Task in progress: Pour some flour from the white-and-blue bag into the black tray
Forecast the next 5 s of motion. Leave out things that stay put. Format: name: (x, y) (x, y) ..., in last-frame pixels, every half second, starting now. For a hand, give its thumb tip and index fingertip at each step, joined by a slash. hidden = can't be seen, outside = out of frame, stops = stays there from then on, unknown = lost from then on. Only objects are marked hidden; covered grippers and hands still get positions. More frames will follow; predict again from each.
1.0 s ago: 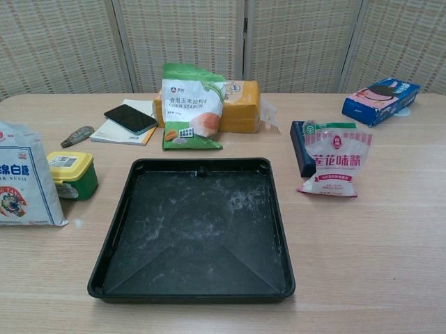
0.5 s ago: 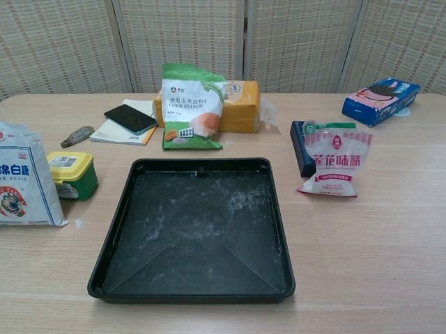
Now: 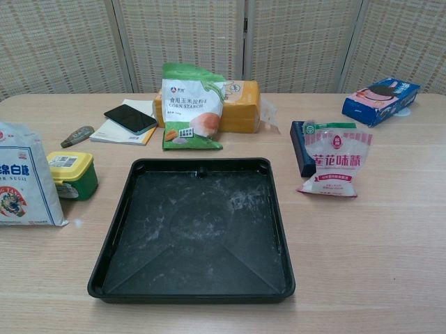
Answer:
white-and-blue sugar bag: (10, 177) (10, 177) (10, 177) (10, 177) (10, 177) (10, 177) (8, 177) (4, 168) (2, 169) (9, 173) (27, 161)

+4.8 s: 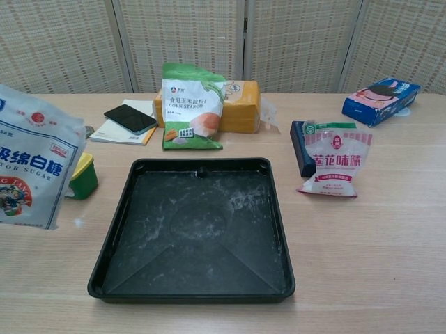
white-and-blue sugar bag: (19, 161) (38, 159) (55, 149) (68, 159) (72, 181) (71, 184) (77, 166) (57, 146) (46, 166) (44, 183) (52, 194)
left robot hand: outside (10, 202)/(17, 170) (19, 185)/(32, 152) (29, 184)/(49, 151) (38, 194)/(57, 164) (41, 192)/(56, 165) (49, 192)/(61, 159) (32, 180)/(42, 151) (27, 186)/(35, 161) (28, 197)/(34, 172) (24, 191)/(42, 164)

